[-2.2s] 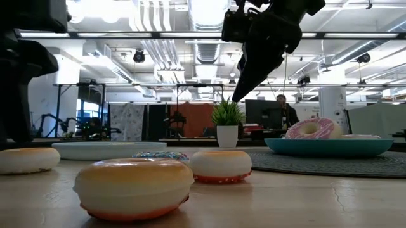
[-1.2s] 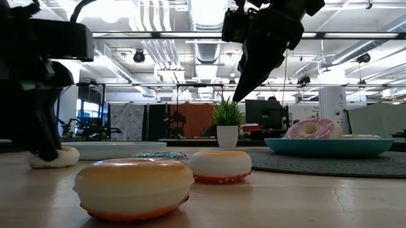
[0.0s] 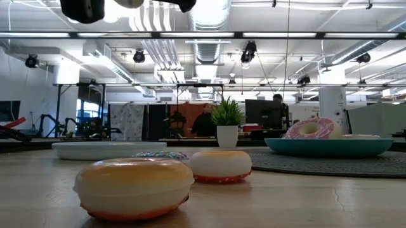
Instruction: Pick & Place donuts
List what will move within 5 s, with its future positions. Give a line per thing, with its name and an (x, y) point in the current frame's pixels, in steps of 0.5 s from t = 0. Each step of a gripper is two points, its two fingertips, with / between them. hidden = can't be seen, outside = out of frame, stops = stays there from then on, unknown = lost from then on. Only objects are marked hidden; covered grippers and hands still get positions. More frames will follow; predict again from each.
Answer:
white donut with chocolate drizzle: (129, 1) (126, 3) (128, 4) (128, 4) (129, 9) (145, 60) (146, 102) (141, 140) (149, 143) (146, 146) (146, 146)
pale blue plate: (109, 151) (109, 151) (109, 151) (109, 151) (109, 151) (109, 151) (111, 150) (114, 150) (117, 149) stops
robot's left gripper: outside outside outside outside (128, 1)/outside (111, 41)/(116, 30) (100, 46)/(104, 36) (89, 42)/(93, 32) (89, 43)/(93, 34) (89, 43)/(93, 34) (90, 46)/(94, 38)
robot's right gripper: outside outside/(142, 0) outside (135, 0)/(133, 7) (135, 6)/(135, 8) (152, 50)/(153, 50) (137, 119)/(137, 120) (145, 137)/(146, 138) (155, 138)/(163, 140) (163, 126)/(168, 128) (191, 94)/(188, 99)

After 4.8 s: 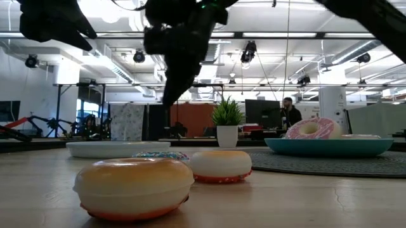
red sprinkled donut: (220, 167) (220, 167) (220, 167) (213, 166) (206, 163) (198, 162) (189, 147) (170, 103) (157, 68) (153, 60) (152, 57)
blue sprinkled donut: (160, 164) (160, 164) (160, 164) (153, 164) (149, 163) (142, 162) stops
robot's left gripper: (89, 43)/(93, 34) (91, 50)/(94, 42) (92, 49)/(96, 41) (93, 47)/(97, 39) (94, 46)/(98, 37) (94, 46)/(99, 37) (94, 46)/(99, 37) (95, 46)/(99, 38) (112, 43)/(118, 38) (132, 47)/(141, 44) (140, 51)/(149, 50)
robot's right gripper: (167, 102)/(167, 106) (262, 87)/(241, 92) (289, 112)/(248, 108) (275, 164)/(231, 151) (237, 145)/(210, 134) (221, 166)/(201, 154) (206, 170)/(202, 168) (161, 91)/(161, 91) (157, 66)/(157, 66) (153, 56)/(153, 56) (152, 55)/(152, 55)

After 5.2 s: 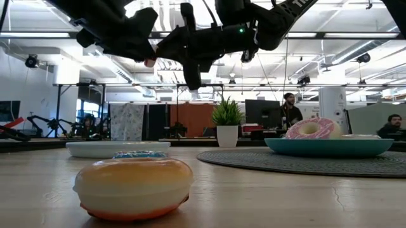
red sprinkled donut: (151, 56) (151, 58) (148, 64) (127, 104) (127, 128) (129, 134) (129, 139) (129, 144) stops
blue sprinkled donut: (140, 162) (140, 162) (140, 162) (140, 162) (140, 162) (140, 162) (140, 162) (140, 162) (140, 162) (142, 162) (135, 145)
robot's left gripper: (141, 55)/(150, 54) (146, 57)/(150, 56) (142, 63)/(142, 63) (115, 102)/(115, 102) (119, 125)/(119, 125) (119, 133)/(119, 134) (124, 120)/(124, 122) (120, 46)/(110, 39) (145, 97)/(127, 99) (136, 142)/(106, 151) (139, 149)/(133, 153)
robot's right gripper: (151, 53)/(151, 54) (151, 53)/(151, 56) (150, 53)/(152, 67) (169, 49)/(175, 66) (197, 33)/(204, 49) (203, 45)/(210, 60) (204, 47)/(211, 62) (223, 64)/(230, 80) (230, 73)/(238, 89) stops

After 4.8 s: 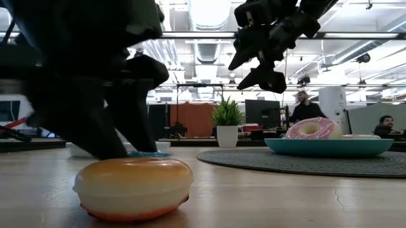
blue sprinkled donut: (145, 162) (122, 119) (104, 101) (101, 135) (103, 146) (103, 146) hidden hidden hidden hidden (103, 146)
orange-red glazed donut with drizzle: (134, 189) (134, 189) (134, 189) (134, 189) (134, 189) (134, 189) (134, 189) (135, 188) (135, 188) (130, 169) (136, 69)
robot's left gripper: (144, 145)/(127, 154) (125, 138)/(125, 138) (104, 91)/(104, 91) (104, 127)/(104, 127) (106, 127)/(109, 128) (151, 59)/(151, 49) (158, 72)/(149, 52) (165, 98)/(141, 88) (123, 141)/(76, 147) (137, 159)/(129, 164) (118, 24)/(118, 24)
robot's right gripper: (230, 71)/(238, 87) (230, 71)/(238, 87) (229, 71)/(235, 87) (228, 70)/(234, 86) (228, 70)/(234, 86) (228, 69)/(234, 85) (229, 70)/(235, 86) (237, 69)/(243, 85) (239, 69)/(244, 85) (239, 70)/(245, 86) (230, 39)/(225, 56)

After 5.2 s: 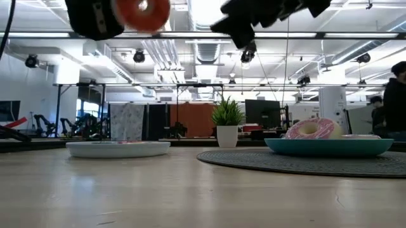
orange-red glazed donut with drizzle: (141, 8) (150, 10) (158, 13) (166, 15) (169, 15) (172, 16) (171, 23) (153, 54) (129, 89) (99, 124) (106, 139)
robot's left gripper: outside outside (159, 1)/(159, 1) (157, 8)/(157, 8) (163, 5)/(163, 5) (166, 8)/(166, 7) (165, 9)/(165, 9) (155, 39)/(158, 25) (109, 14)/(111, 2) outside outside
robot's right gripper: (221, 15)/(212, 31) outside outside/(178, 7) (184, 0)/(179, 11) (186, 2)/(180, 13) (184, 7)/(179, 18) (182, 11)/(180, 16) (171, 38)/(171, 38) (131, 87)/(131, 87) (105, 120)/(106, 120) (111, 140)/(115, 142)

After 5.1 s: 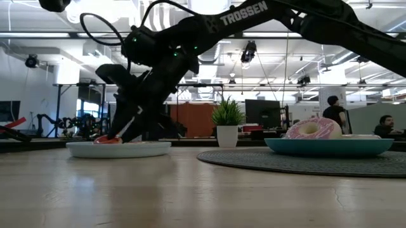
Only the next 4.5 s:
robot's left gripper: outside outside (97, 1)/outside (100, 3)/outside outside (111, 11)/outside (111, 24)/(110, 11) stops
robot's right gripper: (111, 138)/(118, 142) (123, 112)/(132, 117) (162, 81)/(165, 87) (249, 39)/(250, 45) outside (347, 3)/(340, 11) (337, 42)/(331, 49) (336, 46)/(331, 52) (327, 48)/(323, 54) (327, 51)/(323, 55)

